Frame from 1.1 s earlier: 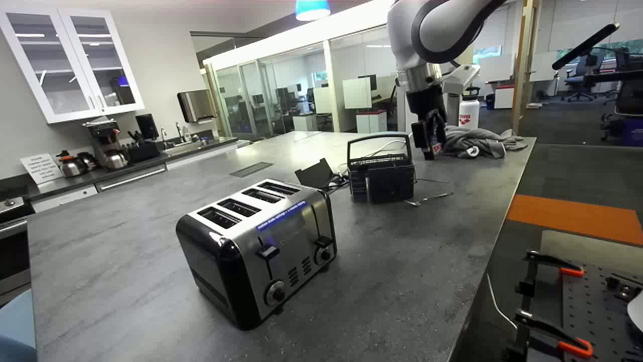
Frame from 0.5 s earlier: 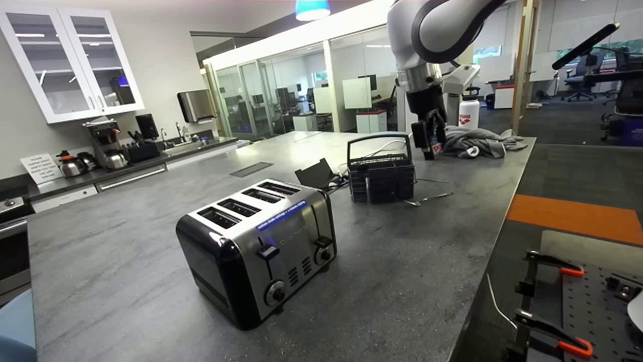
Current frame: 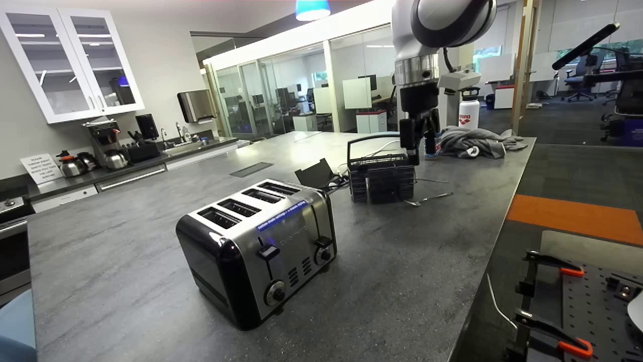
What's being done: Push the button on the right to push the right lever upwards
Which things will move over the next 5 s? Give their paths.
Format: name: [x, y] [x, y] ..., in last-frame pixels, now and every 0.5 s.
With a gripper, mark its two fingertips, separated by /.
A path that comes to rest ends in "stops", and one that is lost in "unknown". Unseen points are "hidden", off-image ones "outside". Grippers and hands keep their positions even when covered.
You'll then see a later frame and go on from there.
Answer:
gripper: [430, 153]/[415, 164] [397, 169]/[381, 180] [393, 174]/[377, 187] [393, 174]/[377, 187] [391, 184]/[375, 200] [378, 210]/[370, 219] [360, 232]/[359, 233] [341, 241]/[341, 241] [336, 258]/[336, 258] [333, 260]/[333, 260] [326, 267]/[326, 267]

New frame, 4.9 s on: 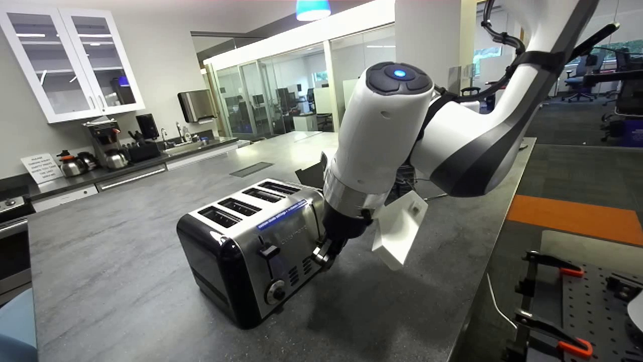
black toaster lever: [323, 241] [323, 241] hidden hidden hidden hidden hidden hidden [320, 218] stops
gripper: [326, 263]/[326, 264] [326, 276]/[325, 277] [320, 278]/[320, 278] [319, 277]/[319, 278] [319, 277]/[319, 277] [316, 275]/[316, 276] [313, 275]/[313, 275] [312, 276]/[312, 276] [317, 280]/[317, 280] [341, 261]/[341, 261] [364, 246]/[364, 246]

